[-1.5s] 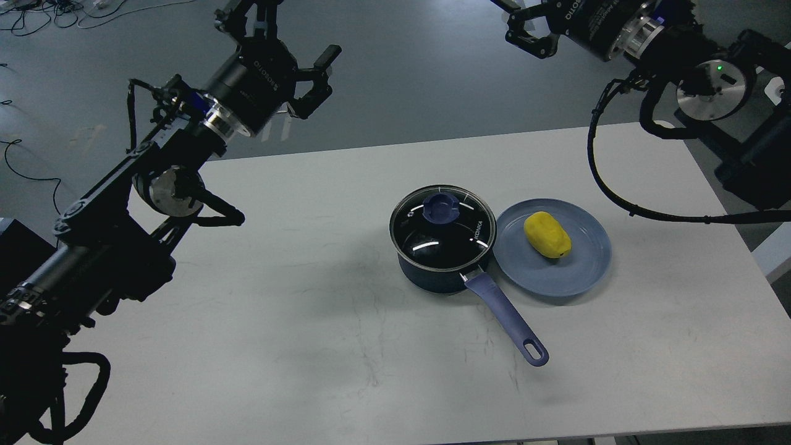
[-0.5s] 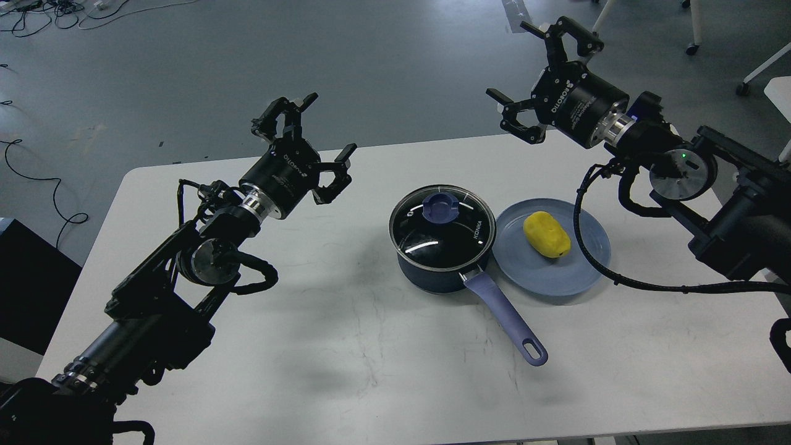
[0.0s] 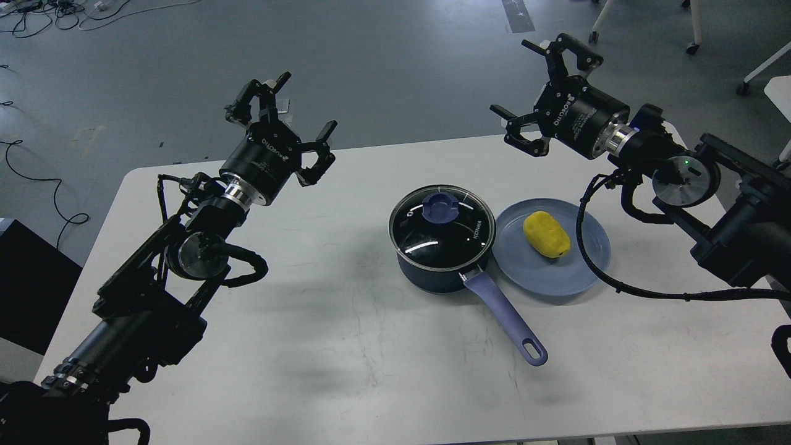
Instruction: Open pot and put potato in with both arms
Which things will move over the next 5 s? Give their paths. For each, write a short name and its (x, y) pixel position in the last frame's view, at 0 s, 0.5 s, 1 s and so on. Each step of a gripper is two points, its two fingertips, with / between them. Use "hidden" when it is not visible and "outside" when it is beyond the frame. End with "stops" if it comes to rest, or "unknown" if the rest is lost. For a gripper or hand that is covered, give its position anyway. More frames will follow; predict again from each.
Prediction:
glass lid with blue knob: (442, 226) (442, 226) (442, 226) (442, 226) (442, 226) (442, 226) (442, 226) (442, 226) (443, 225) (443, 217) (420, 176)
robot's left gripper: (283, 73)/(328, 115) (276, 65)/(323, 108) (395, 48)/(366, 62) (470, 166)/(431, 135) (505, 182)/(467, 144) (490, 202)/(455, 164) (484, 220)/(450, 183) (474, 226)/(440, 191) (471, 217)/(447, 194) (468, 213)/(449, 196) (439, 157)/(418, 139)
robot's right gripper: (527, 41)/(496, 100) (530, 41)/(498, 99) (599, 27)/(558, 83) (643, 45)/(599, 97) (656, 48)/(612, 99) (657, 47)/(613, 99) (656, 49)/(612, 101) (657, 52)/(613, 104) stops

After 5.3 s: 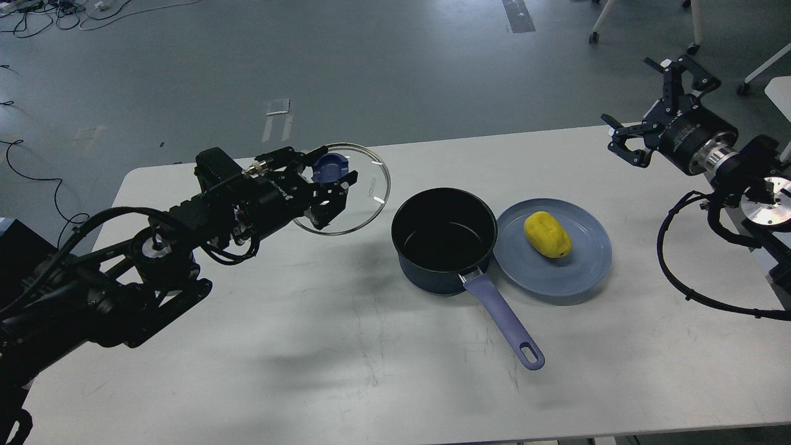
glass lid with blue knob: (340, 188) (334, 236) (327, 265) (325, 274) stops
yellow potato: (546, 235) (546, 235) (546, 235) (546, 235) (546, 235) (546, 235) (546, 235) (541, 236) (534, 226) (490, 198) (435, 210)
robot's left gripper: (362, 169)/(341, 152) (349, 224)/(329, 209) (343, 255)/(319, 240) (351, 254)/(315, 237) (338, 58)/(318, 86) (275, 42)/(302, 96) (271, 58)/(297, 111) (267, 55)/(293, 107) (253, 46)/(283, 97) stops
robot's right gripper: (651, 59)/(609, 110) (647, 60)/(606, 111) (655, 56)/(614, 108) (656, 54)/(615, 106) (659, 18)/(618, 77) (599, 93)/(618, 125) (535, 205)/(569, 201) (528, 245)/(557, 238) (527, 246)/(542, 241) (484, 184)/(497, 178) (433, 210)/(467, 192)

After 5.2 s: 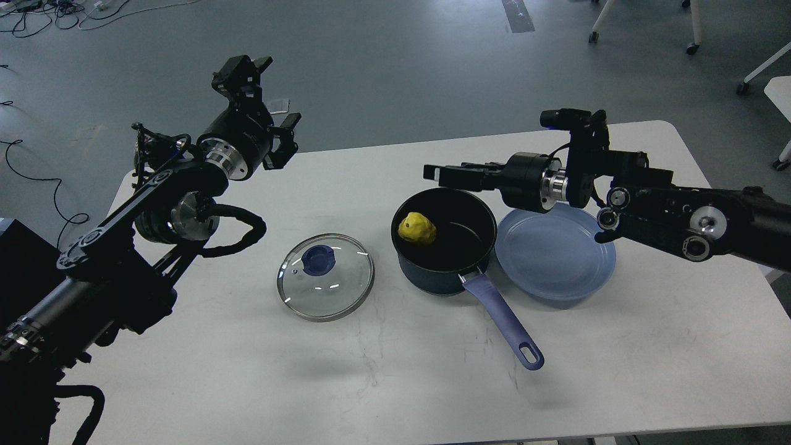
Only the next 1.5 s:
yellow potato: (417, 229) (446, 263) (442, 258) (441, 255)
robot's left gripper: (262, 54)/(291, 105) (277, 78)/(313, 126) (284, 88)/(324, 134) (281, 87)/(321, 133)
robot's right gripper: (428, 175)/(462, 172) (516, 23)/(493, 84) (532, 41)/(498, 97) (530, 36)/(496, 93)

